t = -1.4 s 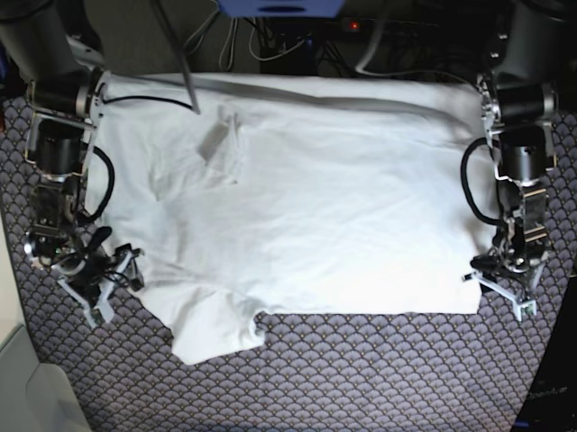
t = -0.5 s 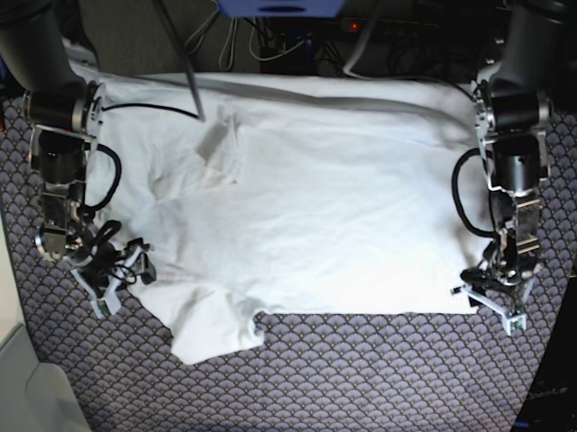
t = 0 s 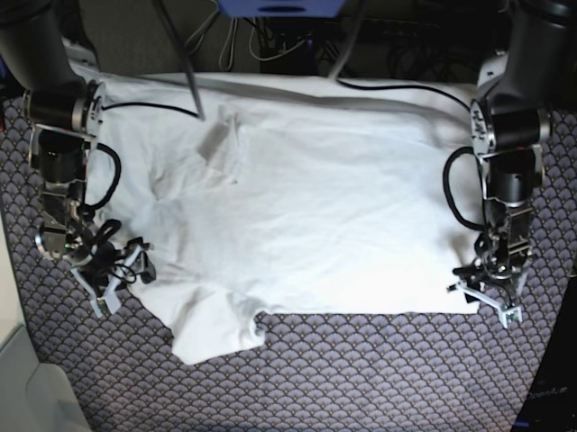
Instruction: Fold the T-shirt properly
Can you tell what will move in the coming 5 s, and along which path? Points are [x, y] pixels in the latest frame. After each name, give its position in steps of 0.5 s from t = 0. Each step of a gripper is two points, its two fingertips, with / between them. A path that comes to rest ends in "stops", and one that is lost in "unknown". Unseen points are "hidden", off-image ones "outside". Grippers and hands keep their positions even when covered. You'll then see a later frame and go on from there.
white T-shirt: [281, 203] [281, 203] [281, 203] [281, 203] [282, 203] [282, 203] [281, 203] [281, 203] [281, 201] [279, 194] [277, 185]
robot's left gripper: [493, 289]/[471, 296] [486, 284]/[464, 292] [480, 284]/[458, 292] [480, 284]/[458, 292] [470, 283]/[468, 284] [469, 295]/[467, 296] [467, 281]/[465, 282] [467, 280]/[465, 281] [469, 273]/[466, 273] [469, 266]/[467, 266] [486, 251]/[483, 252]
robot's right gripper: [154, 276]/[129, 283] [160, 276]/[135, 283] [163, 272]/[137, 279] [163, 272]/[137, 279] [163, 272]/[137, 279] [162, 272]/[137, 279] [162, 272]/[137, 279] [153, 275]/[149, 276] [147, 274]/[144, 275] [134, 274]/[131, 275] [118, 268]/[114, 270]

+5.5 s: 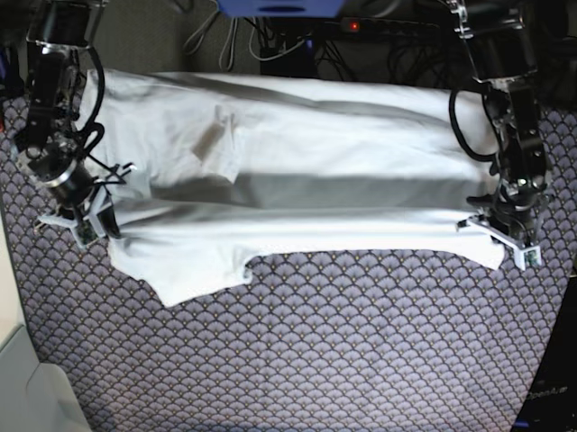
white T-shirt: [277, 174] [276, 161] [274, 154] [274, 148] stops
robot's left gripper: [497, 239]/[495, 239] [500, 227]/[498, 227] [499, 209]/[496, 209] [498, 191]/[496, 191] [500, 185]/[498, 186] [507, 182]/[493, 184] [513, 175]/[487, 179] [508, 176]/[482, 176] stops
robot's right gripper: [116, 235]/[112, 237] [120, 197]/[116, 199] [131, 156]/[128, 158] [129, 147]/[126, 149] [130, 138]/[127, 140] [129, 113]/[115, 124] [92, 121]/[77, 131] [122, 202]/[95, 221] [165, 224]/[140, 243] [173, 231]/[158, 241] [156, 235]/[154, 237]

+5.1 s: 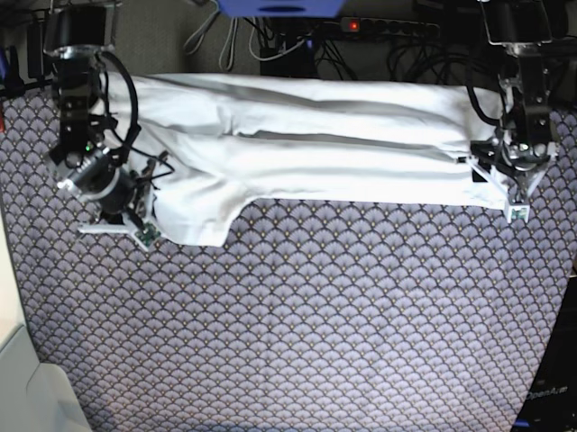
robot's left gripper: [506, 174]/[479, 174] [507, 175]/[481, 175] [507, 174]/[481, 174] [508, 170]/[482, 170] [509, 170]/[482, 169] [509, 171]/[483, 171] [510, 173]/[481, 172] [520, 187]/[478, 185] [546, 162]/[508, 165] [519, 139]/[485, 143] [509, 145]/[474, 147]
robot's right gripper: [153, 223]/[150, 225] [141, 162]/[139, 164] [121, 141]/[119, 143] [117, 138]/[105, 148] [90, 160]/[69, 171] [158, 129]/[146, 137] [159, 122]/[148, 129] [159, 125]/[148, 133] [155, 126]/[144, 134] stops

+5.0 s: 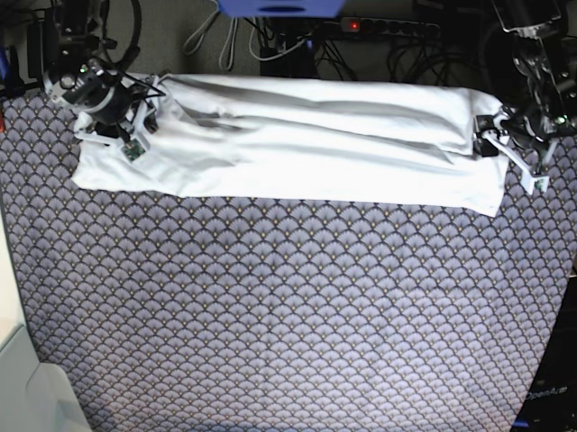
white T-shirt: [284, 139] [284, 139] [284, 140] [284, 140] [277, 149] [234, 143] [225, 141] [234, 144] [221, 141] [215, 140] [212, 138]
robot's left gripper: [509, 145]/[474, 147] [502, 157]/[468, 160] [498, 163]/[473, 166] [486, 165]/[481, 165] [449, 210]/[442, 209] [301, 169]/[294, 169] [267, 164]/[260, 164] [322, 182]/[316, 185] [270, 180]/[263, 182] [238, 159]/[230, 160] [230, 159]/[208, 160]

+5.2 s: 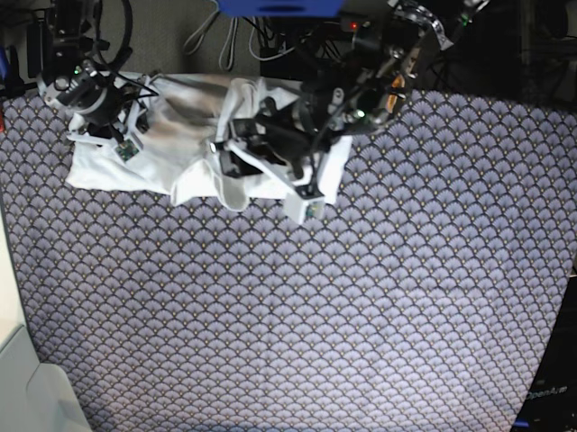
robot's left gripper: [243, 164]/[222, 166] [283, 161]/[282, 162] [217, 133]/[217, 133] [305, 163]/[305, 163] [320, 134]/[319, 134] [315, 165]/[315, 165] [366, 158]/[365, 158] [368, 166]/[368, 166] [372, 172]/[372, 172] [362, 199]/[361, 199] [365, 191]/[349, 202]
robot's right gripper: [144, 126]/[133, 134] [144, 126]/[133, 134] [144, 127]/[133, 135] [141, 130]/[130, 138] [117, 146]/[106, 154] [86, 157]/[73, 164] [153, 219]/[141, 229] [275, 191]/[264, 205] [168, 187]/[157, 196] [85, 195]/[72, 201] [72, 149]/[39, 160]

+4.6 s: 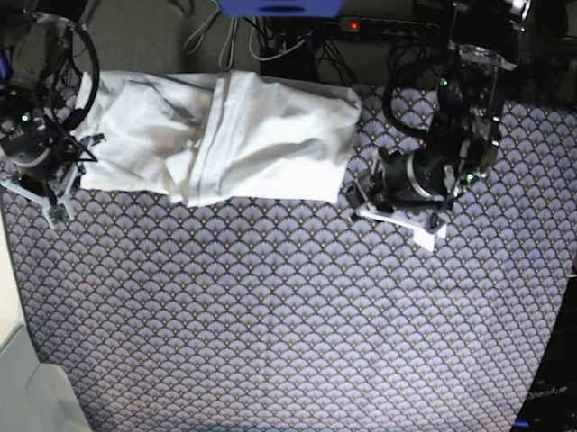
white T-shirt: [211, 137] [211, 137] [211, 137] [211, 137] [214, 138] [229, 148] [251, 156] [270, 156] [288, 153] [303, 151] [307, 149]
robot's left gripper: [360, 198]/[351, 205] [367, 189]/[351, 201] [377, 178]/[360, 190] [378, 174]/[361, 185] [386, 174]/[371, 186] [445, 161]/[434, 177] [458, 145]/[448, 161] [467, 143]/[458, 160] stops
robot's right gripper: [77, 185]/[63, 192] [82, 146]/[48, 157] [101, 127]/[69, 132] [112, 122]/[81, 125] [119, 134]/[114, 134] [124, 170]/[119, 172] [202, 172]/[197, 174] [255, 167]/[250, 171] [312, 154]/[309, 159] [340, 132]/[333, 142] [353, 128]/[341, 146]

